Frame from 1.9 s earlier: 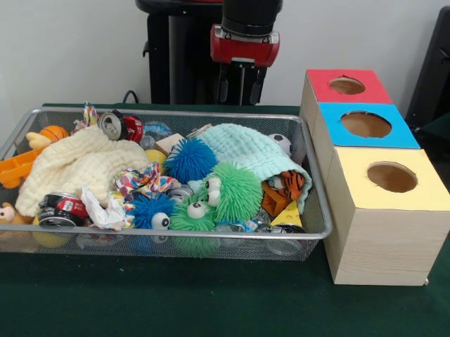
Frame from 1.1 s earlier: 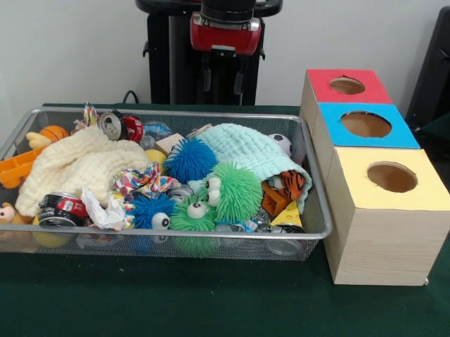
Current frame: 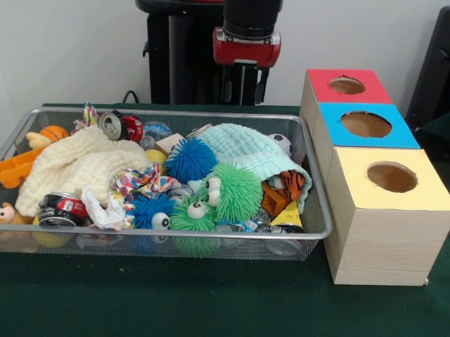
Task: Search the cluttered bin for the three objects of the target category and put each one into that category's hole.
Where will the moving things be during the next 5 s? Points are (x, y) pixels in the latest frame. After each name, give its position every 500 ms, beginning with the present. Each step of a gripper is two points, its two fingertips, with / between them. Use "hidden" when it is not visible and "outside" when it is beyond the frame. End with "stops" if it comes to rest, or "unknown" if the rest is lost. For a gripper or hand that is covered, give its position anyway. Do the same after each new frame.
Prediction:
mint green cloth: (246, 156) (246, 156) (246, 156) (246, 158) (246, 162) (245, 163) (245, 161) (239, 147) (209, 131) (147, 106) (109, 81)
gripper: (250, 101)/(227, 100) (251, 115)/(228, 114) (256, 135)/(233, 134) (256, 149)/(234, 149) (255, 160)/(233, 160) (244, 163)/(244, 163) (244, 161)/(244, 161) (237, 129)/(237, 129) (202, 80)/(202, 80) (145, 48)/(145, 48) (103, 8)/(103, 8)

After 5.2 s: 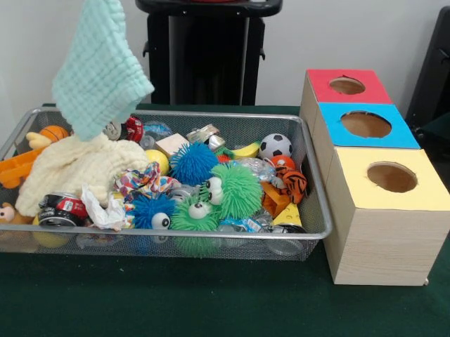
mint green cloth: (100, 72) (96, 72) (144, 137) (153, 170) stops
gripper: outside outside (135, 0)/outside (153, 0)/outside (223, 3)/(190, 4) (273, 32)/(243, 34) (267, 88)/(239, 90) (261, 121)/(236, 124) (261, 135)/(239, 140) (262, 152)/(240, 159) (270, 160)/(249, 167)

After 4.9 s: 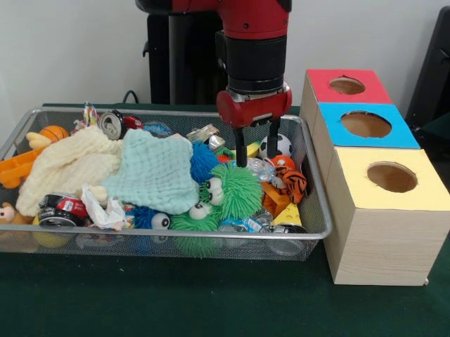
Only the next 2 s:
gripper: (267, 159)/(246, 166) (278, 153)/(259, 160) (282, 138)/(263, 145) (292, 133)/(276, 140) (295, 133)/(280, 139)

